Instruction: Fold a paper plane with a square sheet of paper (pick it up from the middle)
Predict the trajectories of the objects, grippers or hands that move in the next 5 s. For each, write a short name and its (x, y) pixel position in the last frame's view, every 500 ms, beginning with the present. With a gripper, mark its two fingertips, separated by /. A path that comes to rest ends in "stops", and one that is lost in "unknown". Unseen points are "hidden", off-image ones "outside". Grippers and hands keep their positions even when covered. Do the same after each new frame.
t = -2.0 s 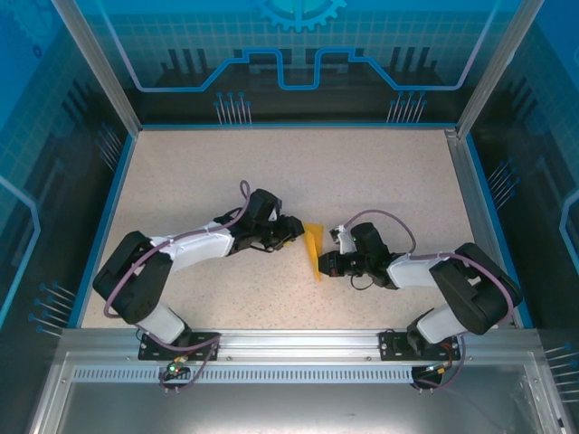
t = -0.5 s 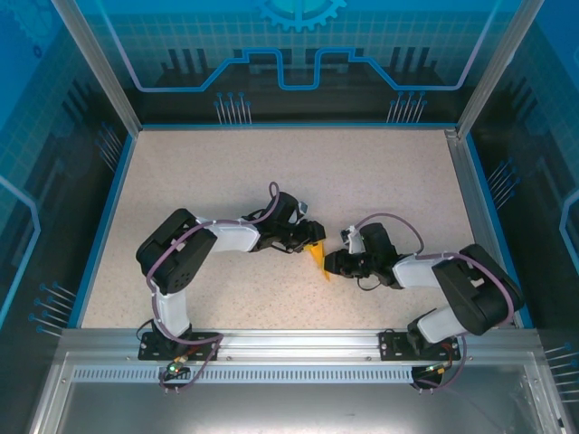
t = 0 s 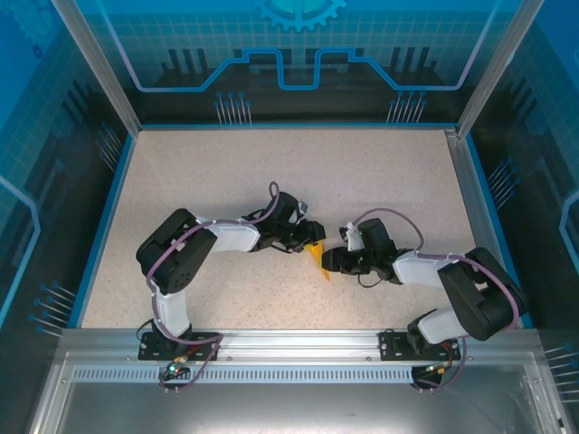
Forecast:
robot's left gripper: (316, 243)/(325, 238) (316, 243)/(325, 238) (316, 243)/(326, 237) (318, 235)/(329, 229) (322, 236)/(333, 230) (318, 241)/(329, 235) stops
robot's right gripper: (320, 262)/(329, 264) (318, 263)/(326, 263) (323, 263)/(326, 263) (323, 263)/(326, 264) (323, 263)/(326, 264) (322, 263)/(326, 263) (322, 263)/(326, 263) (322, 262)/(326, 262) (322, 268)/(324, 268) (323, 272)/(324, 272) (324, 274)/(326, 274)

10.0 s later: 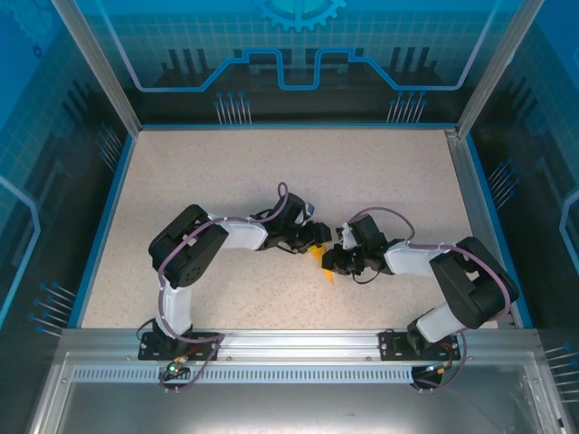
robot's left gripper: (320, 246)/(331, 240) (321, 234)/(333, 230) (321, 244)/(327, 242) (312, 241)/(318, 238) (302, 227)/(309, 224) (300, 214)/(308, 211) (314, 233)/(319, 232) (310, 240)/(315, 239) stops

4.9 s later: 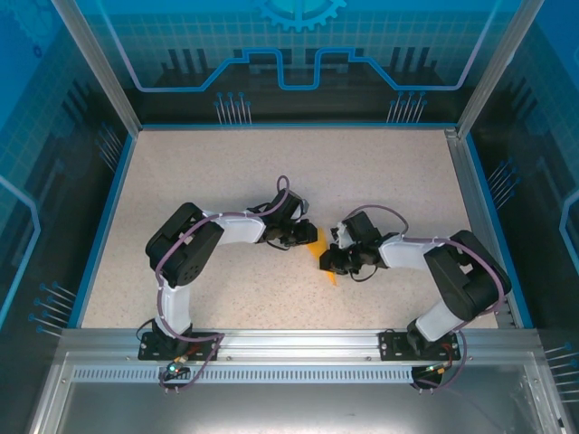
robot's right gripper: (319, 267)/(321, 268) (324, 273)/(327, 274) (321, 263)/(323, 263) (309, 254)/(316, 257) (310, 252)/(325, 259) (312, 255)/(328, 261) (310, 262)/(331, 270) (313, 269)/(335, 277) (320, 274)/(344, 282) (320, 254)/(339, 265) (323, 237)/(334, 248)

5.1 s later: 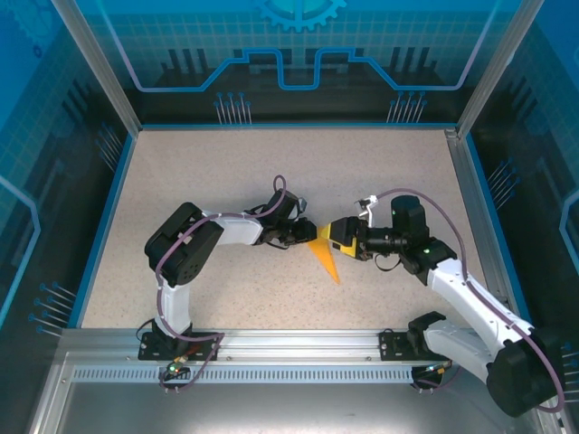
robot's left gripper: (310, 238)/(315, 237) (310, 238)/(315, 237) (299, 234)/(314, 232) (303, 238)/(326, 235) (305, 245)/(328, 240) (306, 248)/(319, 246) (300, 251)/(308, 249) stops
robot's right gripper: (323, 233)/(334, 244) (324, 230)/(335, 240) (331, 237)/(352, 249) (345, 231)/(370, 241) (354, 243)/(379, 254) (357, 238)/(382, 247) (354, 249)/(380, 258) (331, 254)/(348, 254) (321, 257)/(335, 256) (319, 259)/(333, 257) (319, 263)/(332, 260)

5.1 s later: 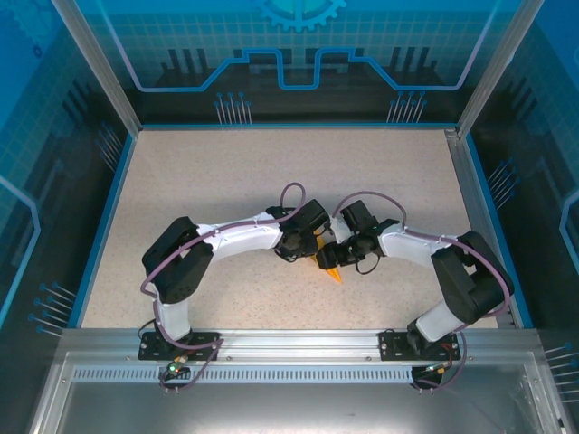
orange folded paper: (319, 251) (319, 251) (319, 252) (320, 246) (320, 228) stops
robot's left gripper: (299, 253)/(306, 251) (299, 252)/(306, 251) (299, 252)/(306, 251) (296, 251)/(304, 249) (265, 244)/(275, 239) (253, 244)/(263, 239) (253, 245)/(263, 239) (253, 242)/(264, 237) (236, 236)/(255, 228) (179, 232)/(211, 217) (167, 215)/(199, 204)
robot's right gripper: (319, 263)/(331, 260) (320, 261)/(331, 258) (324, 262)/(330, 261) (322, 261)/(323, 261) (323, 238)/(324, 238) (318, 242)/(323, 242) (315, 246)/(325, 245) (312, 244)/(331, 244) (339, 211)/(374, 213) (395, 218)/(429, 220) (378, 208)/(409, 204)

